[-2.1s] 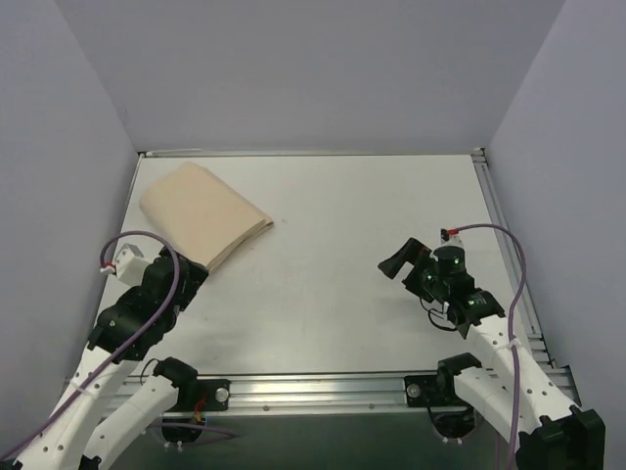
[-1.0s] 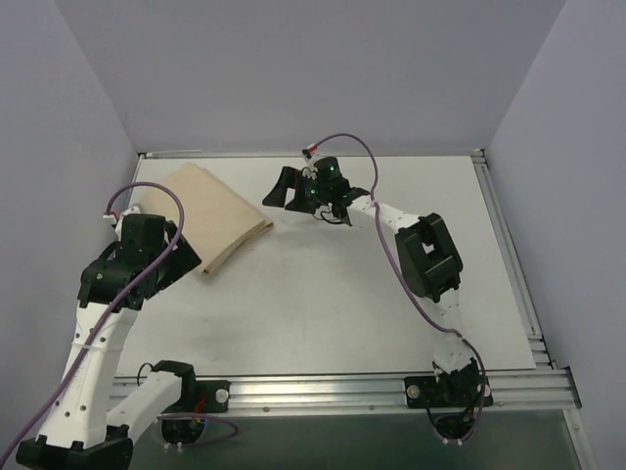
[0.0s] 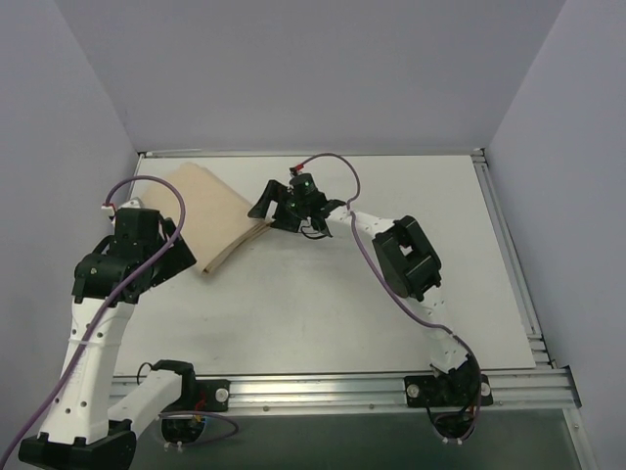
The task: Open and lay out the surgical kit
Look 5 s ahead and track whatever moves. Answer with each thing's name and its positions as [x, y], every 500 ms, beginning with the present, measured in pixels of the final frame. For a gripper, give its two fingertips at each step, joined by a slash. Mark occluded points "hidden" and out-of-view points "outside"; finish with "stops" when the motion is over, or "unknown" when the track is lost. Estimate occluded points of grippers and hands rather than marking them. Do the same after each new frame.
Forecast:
beige cloth wrap: [204, 215] [204, 215] [220, 215] [280, 214] [309, 224] stops
robot's left gripper: [155, 278]/[189, 259] [154, 274]/[186, 256] [165, 269]/[192, 255] [210, 255]/[214, 252] [260, 232]/[260, 232] [274, 213]/[274, 213] [237, 232]/[256, 226] [259, 245]/[275, 240] [287, 237]/[312, 241] [304, 237]/[331, 247] [313, 234]/[317, 235]
robot's right gripper: [252, 215]/[271, 224] [250, 217]/[267, 226] [267, 214]/[267, 215] [338, 220]/[338, 221] [355, 257]/[356, 258] [350, 266]/[362, 272] [349, 234]/[366, 238] [344, 248]/[356, 251] [338, 243]/[338, 243] [329, 229]/[329, 229] [326, 223]/[326, 223]

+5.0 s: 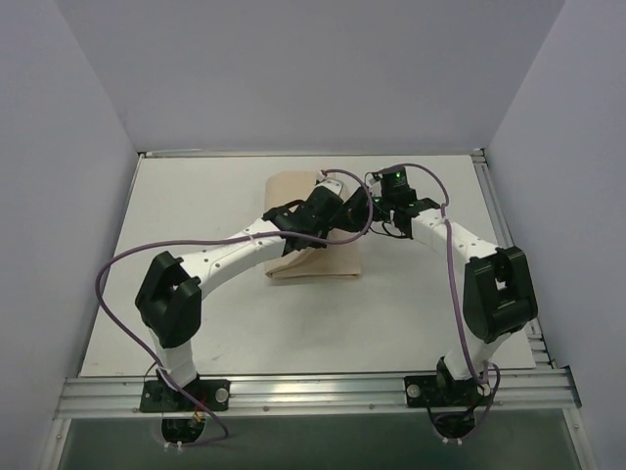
beige cloth wrap: [313, 226] [301, 230] [288, 235] [280, 237] [270, 239] [266, 240] [268, 239] [269, 237] [290, 235] [308, 234] [310, 233]
robot's left gripper: [313, 234]/[317, 235] [249, 236]/[249, 236] [193, 271]/[223, 255] [166, 281]/[196, 257] [165, 284]/[197, 262] [174, 282]/[206, 262] [192, 280]/[223, 262] [197, 281]/[227, 262] [204, 272]/[234, 259] [222, 265]/[251, 256] [234, 273]/[240, 271]
robot's right gripper: [326, 223]/[326, 223] [334, 204]/[344, 214] [283, 236]/[301, 234] [266, 257]/[286, 248] [269, 259]/[281, 252] [275, 249]/[276, 249] [281, 242]/[281, 242] [288, 234]/[288, 234] [396, 221]/[399, 221] [399, 217]/[415, 219] [404, 236]/[407, 237]

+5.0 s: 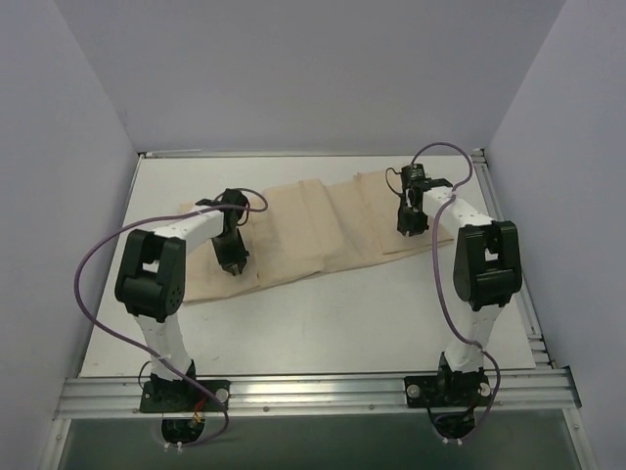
beige cloth wrap: [309, 234] [321, 221] [319, 220] [319, 220] [319, 220] [329, 219] [344, 218] [333, 220] [312, 221] stops
robot's left gripper: [234, 274]/[240, 272] [236, 251]/[242, 250] [221, 239]/[244, 234] [235, 247]/[261, 244] [235, 255]/[258, 253] [242, 255]/[247, 255] [244, 255]/[244, 255] [173, 230]/[173, 230] [89, 251]/[122, 233] [171, 237]/[178, 233] [207, 257]/[209, 256]
robot's right gripper: [404, 233]/[407, 233] [400, 254]/[404, 255] [380, 227]/[397, 230] [370, 241]/[388, 242] [380, 242]/[384, 242] [419, 227]/[419, 227] [481, 211]/[505, 221] [441, 194]/[468, 201] [399, 202]/[425, 208] [413, 226]/[432, 231] [422, 245]/[438, 251]

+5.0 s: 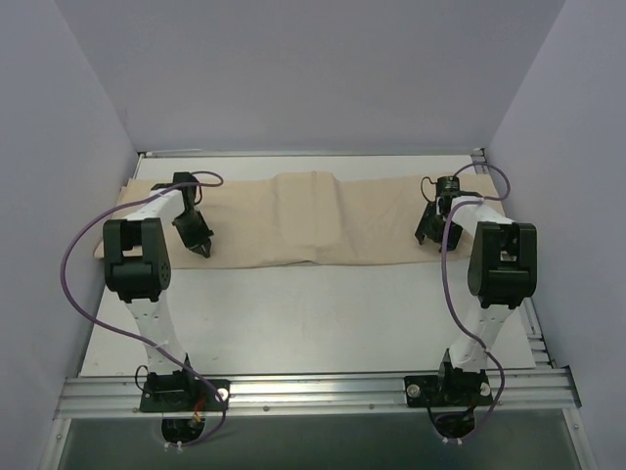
robot's left gripper: [207, 257]/[209, 256] [206, 256]/[209, 255] [205, 256]/[210, 253] [199, 236]/[213, 227] [207, 248]/[220, 238] stops
robot's right gripper: [422, 245]/[438, 251] [428, 244]/[446, 253] [428, 238]/[448, 247] [361, 172]/[379, 176] [315, 151]/[329, 153] [303, 169]/[312, 169] [309, 174]/[318, 175] [311, 175]/[317, 175] stops

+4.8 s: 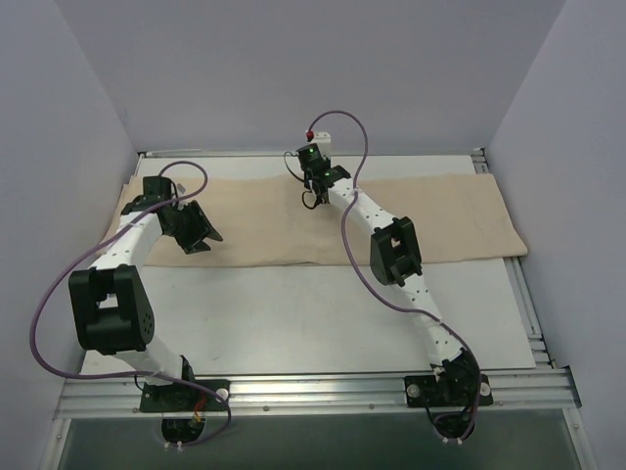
beige cloth wrap: [312, 220] [312, 220] [313, 226] [313, 230] [313, 230] [313, 230] [313, 230] [313, 230] [313, 230] [313, 231] [317, 244]
robot's left gripper: [210, 248]/[222, 239] [204, 242]/[216, 231] [198, 242]/[215, 223] [205, 236]/[220, 213] [224, 190]/[241, 167] [231, 207]/[248, 188] [233, 208]/[250, 190] [237, 210]/[252, 192] [246, 201]/[248, 200] [213, 216]/[213, 216] [170, 294]/[179, 286]
robot's right gripper: [314, 178]/[314, 178] [314, 169]/[314, 169] [318, 235]/[318, 235] [313, 269]/[325, 266] [323, 231]/[343, 230] [388, 160]/[416, 171] [411, 177]/[435, 188] [425, 182]/[435, 187] [433, 183]/[435, 184] [475, 186]/[475, 186] [488, 253]/[506, 267]

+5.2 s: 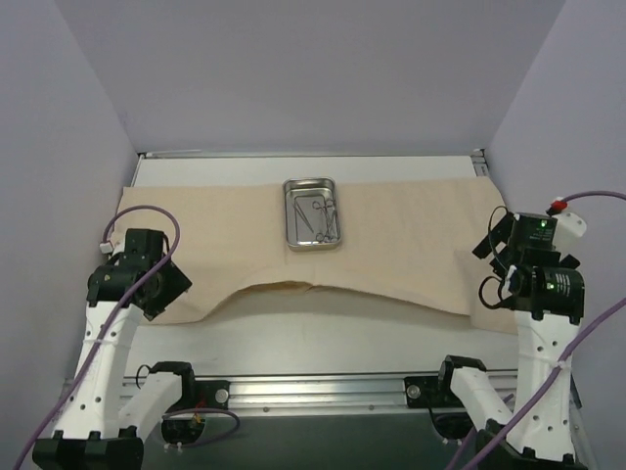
beige cloth wrap: [318, 248] [318, 255] [318, 255] [318, 258] [320, 265] [324, 271] [324, 271] [324, 271] [323, 267] [322, 258] [320, 251]
steel tray with surgical instruments: [312, 213] [312, 213] [312, 213] [312, 213] [312, 213] [312, 213] [312, 213] [312, 213] [312, 206] [314, 197] [316, 189]
robot's left gripper: [164, 307]/[185, 288] [179, 260]/[201, 249] [213, 271]/[221, 266] [224, 309]/[231, 303] [221, 341]/[225, 338] [200, 263]/[222, 251] [209, 232]/[235, 226] [213, 247]/[235, 243] [218, 239]/[238, 235] [225, 221]/[241, 210] [206, 217]/[227, 206]
robot's right gripper: [486, 242]/[521, 268] [439, 231]/[470, 249] [357, 267]/[382, 271] [350, 302]/[376, 303] [350, 322]/[379, 322] [346, 253]/[380, 256] [358, 221]/[388, 221] [358, 235]/[388, 233] [353, 220]/[381, 221] [353, 206]/[381, 209] [360, 203]/[388, 207]

